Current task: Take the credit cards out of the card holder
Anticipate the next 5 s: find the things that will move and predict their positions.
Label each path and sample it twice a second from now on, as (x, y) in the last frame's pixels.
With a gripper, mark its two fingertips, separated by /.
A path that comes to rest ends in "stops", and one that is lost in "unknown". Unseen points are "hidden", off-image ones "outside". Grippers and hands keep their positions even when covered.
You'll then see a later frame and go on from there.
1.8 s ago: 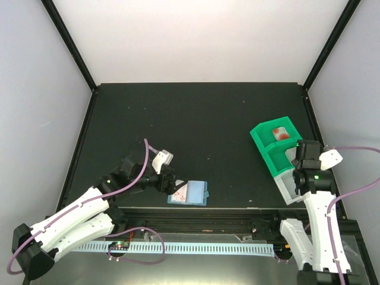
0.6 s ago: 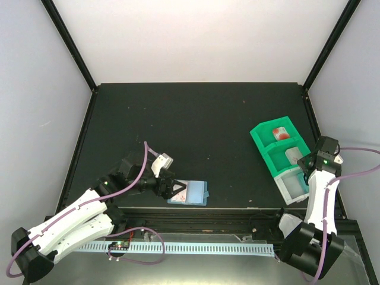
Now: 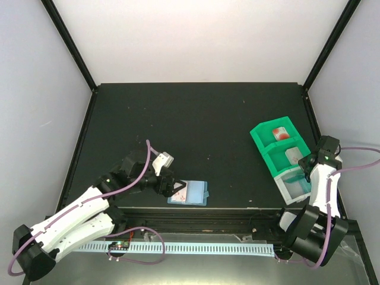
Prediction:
robot's left gripper: (172, 174)/(185, 184) (172, 174)/(185, 184) (172, 173)/(185, 184) (170, 168)/(184, 178) (165, 173)/(180, 177) (166, 182)/(177, 183) (172, 189)/(177, 189) (177, 188)/(182, 187) (177, 190)/(182, 189) stops
robot's right gripper: (311, 170)/(311, 170) (314, 175)/(317, 179) (315, 174)/(319, 179) (300, 165)/(304, 171) (263, 151)/(269, 155) (234, 163)/(240, 165) (220, 171)/(225, 172) (209, 178)/(215, 178) (194, 187)/(199, 187) (192, 190)/(197, 190) (193, 185)/(198, 184)

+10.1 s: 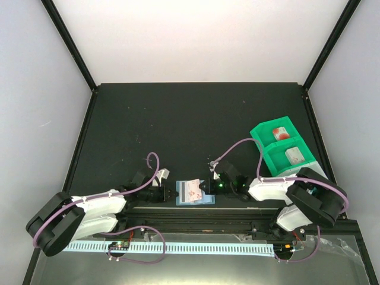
white card with red floral pattern: (194, 190) (203, 186) (199, 183) (194, 191) (193, 191) (192, 182) (187, 166) (184, 161) (186, 160) (200, 151) (237, 145)
robot's left gripper: (177, 194)/(178, 194) (175, 189)/(181, 189) (175, 182)/(182, 184) (180, 183)/(183, 188) (184, 188)/(184, 188) (184, 181)/(184, 181) (178, 165)/(178, 165) (174, 161)/(174, 161) (174, 161)/(175, 161) (168, 164)/(175, 165) (164, 163)/(176, 170)
robot's right gripper: (200, 186)/(200, 186) (207, 182)/(207, 182) (204, 178)/(204, 178) (199, 187)/(199, 187) (198, 187)/(198, 187) (202, 179)/(208, 178) (199, 169)/(201, 170) (193, 165)/(194, 165) (193, 164)/(193, 164) (207, 155)/(207, 155) (242, 150)/(242, 150)

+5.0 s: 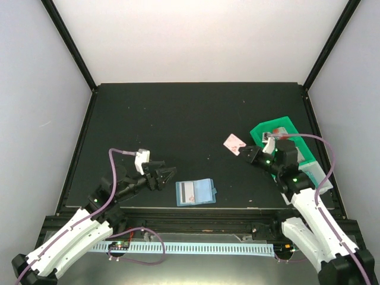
white card with red floral pattern: (235, 144) (268, 150) (284, 153) (294, 156) (294, 155) (294, 155) (294, 155) (294, 156) (294, 156) (294, 156) hidden
robot's left gripper: (164, 163)/(176, 169) (165, 163)/(178, 173) (167, 165)/(179, 175) (167, 165)/(179, 176) (168, 165)/(180, 175) (168, 165)/(180, 175) (169, 165)/(180, 176) (168, 165)/(180, 176) (168, 166)/(180, 176) (169, 174)/(182, 178) (170, 182)/(182, 183)
robot's right gripper: (240, 149)/(240, 149) (271, 151)/(271, 151) (289, 159)/(289, 159) (297, 155)/(297, 155) (298, 153)/(298, 153) (298, 153)/(299, 153) (301, 153)/(302, 154) (304, 154)/(305, 158) (304, 149)/(307, 155) (275, 142)/(279, 147) (246, 161)/(250, 164)

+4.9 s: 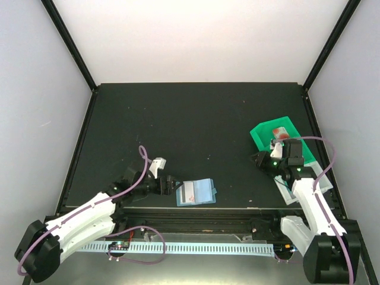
robot's left gripper: (169, 181)/(182, 182) (174, 182)/(184, 181) (174, 185)/(183, 183) (173, 184)/(182, 182) (173, 185)/(182, 182) (173, 187)/(182, 183) (174, 188)/(183, 184) (173, 187)/(182, 183) (172, 189)/(181, 184) (174, 189)/(182, 185) (175, 191)/(184, 187)
robot's right gripper: (249, 158)/(253, 161) (230, 172)/(234, 174) (207, 182)/(212, 183) (190, 185)/(195, 185) (191, 189)/(195, 189) (193, 189)/(195, 189) (194, 188)/(194, 188) (193, 188)/(195, 188) (191, 189)/(192, 189) stops

